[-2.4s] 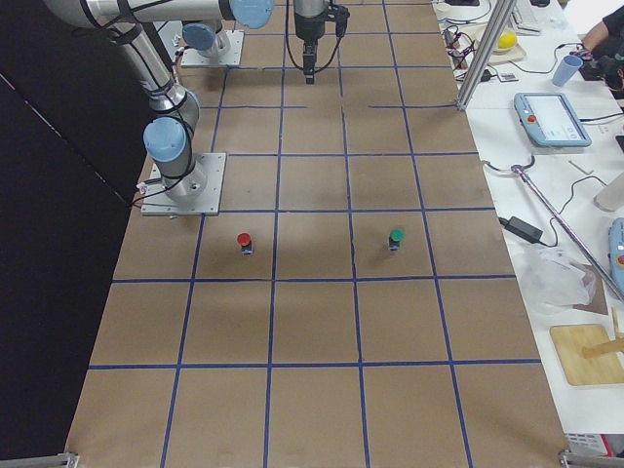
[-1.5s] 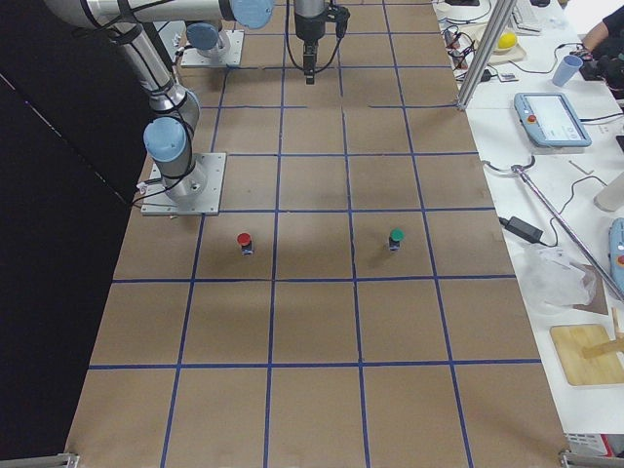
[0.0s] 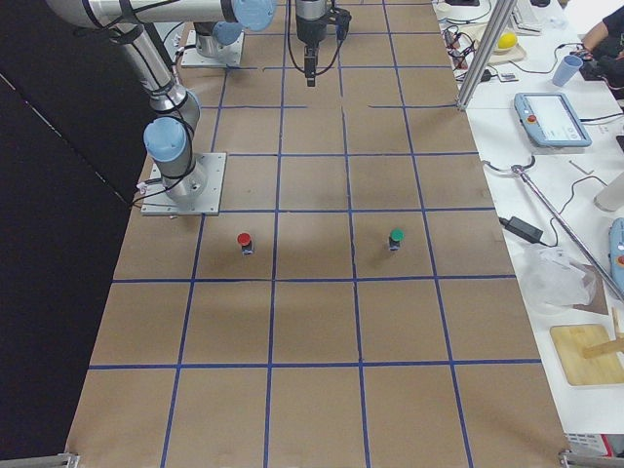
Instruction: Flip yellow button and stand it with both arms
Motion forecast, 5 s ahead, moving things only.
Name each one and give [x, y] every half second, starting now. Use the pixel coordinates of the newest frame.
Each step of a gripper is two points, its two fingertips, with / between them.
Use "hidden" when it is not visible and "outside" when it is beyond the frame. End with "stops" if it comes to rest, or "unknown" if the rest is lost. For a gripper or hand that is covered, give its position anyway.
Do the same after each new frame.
robot's left gripper: outside/[309, 4] [311, 4]/[304, 12] [310, 7]/[304, 16] [309, 10]/[304, 16] [308, 12]/[306, 15] [320, 3]/[318, 6] [335, 2]/[333, 4] [334, 8]/[334, 5] outside outside outside
robot's right gripper: [314, 67]/[311, 86] [314, 67]/[311, 86] [316, 72]/[312, 90] [324, 74]/[317, 93] [327, 69]/[317, 88] [330, 61]/[317, 81] [334, 48]/[319, 70] [349, 24]/[328, 45] [353, 11]/[327, 27] [348, 10]/[321, 24] outside/[322, 8]

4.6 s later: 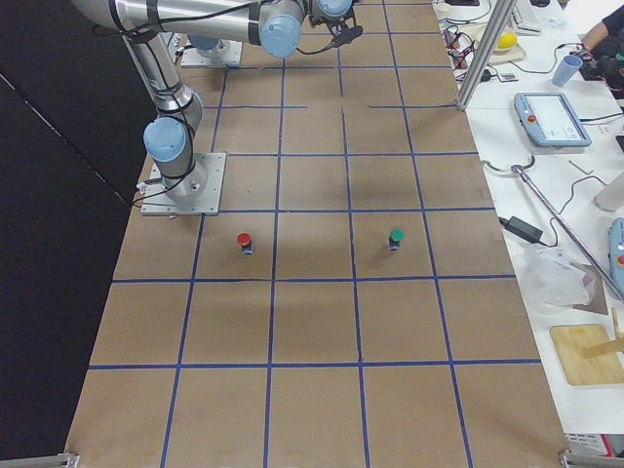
robot's left gripper: outside outside outside outside outside outside outside outside outside outside [331, 0]/outside
robot's right gripper: [348, 8]/[321, 22] outside/[323, 5] outside outside outside outside outside outside outside [355, 5]/[344, 12] [346, 60]/[338, 70]

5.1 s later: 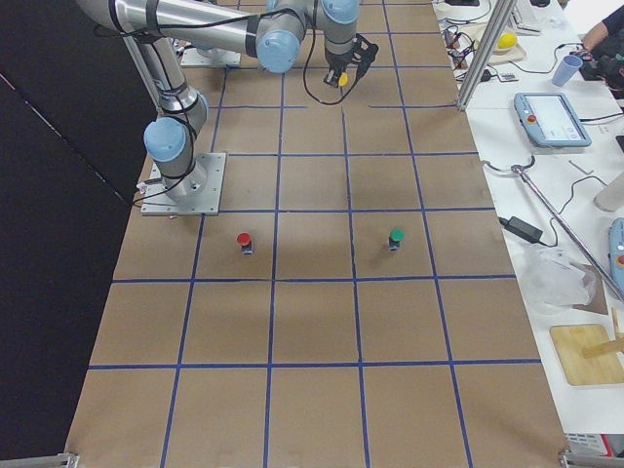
yellow push button: [338, 80] [335, 122] [331, 163] [328, 205] [328, 227] [325, 235] stops
robot's right gripper: [341, 75]/[335, 86] [335, 130]/[335, 140] [334, 175]/[338, 184] [329, 197]/[334, 206] [324, 220]/[330, 230] [322, 231]/[327, 241] [322, 230]/[327, 240] [322, 229]/[327, 239] [322, 229]/[327, 240] [320, 226]/[328, 242] [319, 220]/[327, 244]

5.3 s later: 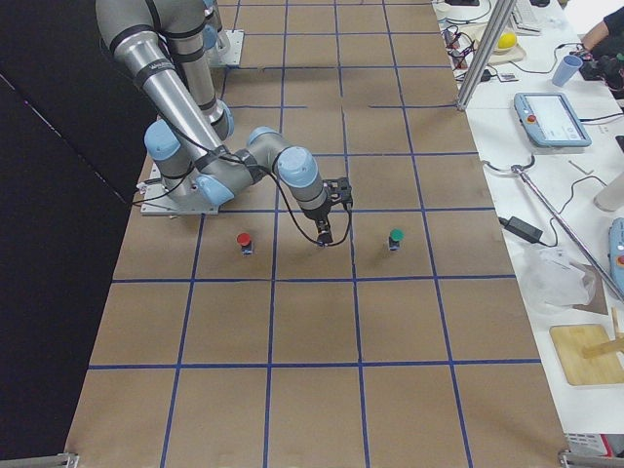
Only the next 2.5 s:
robot's right gripper: [323, 213]/[329, 239] [333, 173]/[332, 200] [325, 96]/[317, 120] [320, 68]/[312, 89] [317, 67]/[312, 85] [318, 65]/[313, 83]

